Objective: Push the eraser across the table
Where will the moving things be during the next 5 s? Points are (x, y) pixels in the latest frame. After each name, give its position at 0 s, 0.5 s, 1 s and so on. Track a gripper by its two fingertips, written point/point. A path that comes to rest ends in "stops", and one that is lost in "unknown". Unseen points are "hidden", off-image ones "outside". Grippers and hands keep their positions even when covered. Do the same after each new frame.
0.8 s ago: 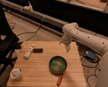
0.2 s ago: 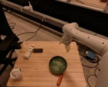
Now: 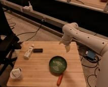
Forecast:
black eraser: (38, 51) (38, 51) (38, 51) (38, 51) (38, 51) (38, 51) (38, 51) (38, 51) (38, 51) (36, 50) (34, 50)
white plastic bottle: (29, 52) (29, 52) (29, 52) (29, 52) (29, 52) (29, 52) (29, 52) (29, 52) (29, 52) (28, 52) (26, 52)
robot's right gripper: (67, 53)/(60, 45) (67, 53)/(60, 45) (66, 52)/(61, 46) (62, 49)/(61, 49) (55, 50)/(54, 50) (46, 50)/(45, 50) (45, 50)/(45, 50) (44, 51)/(44, 50) (44, 51)/(43, 51) (44, 51)/(43, 51) (40, 51)/(39, 51)

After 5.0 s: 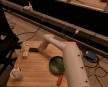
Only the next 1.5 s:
black eraser: (34, 50) (32, 50) (29, 50) (28, 50)
white plastic bottle: (26, 52) (23, 51) (21, 50) (20, 50)
robot's right gripper: (40, 51)/(39, 51) (36, 51)/(36, 50) (34, 51)/(34, 51) (33, 51)/(32, 50)

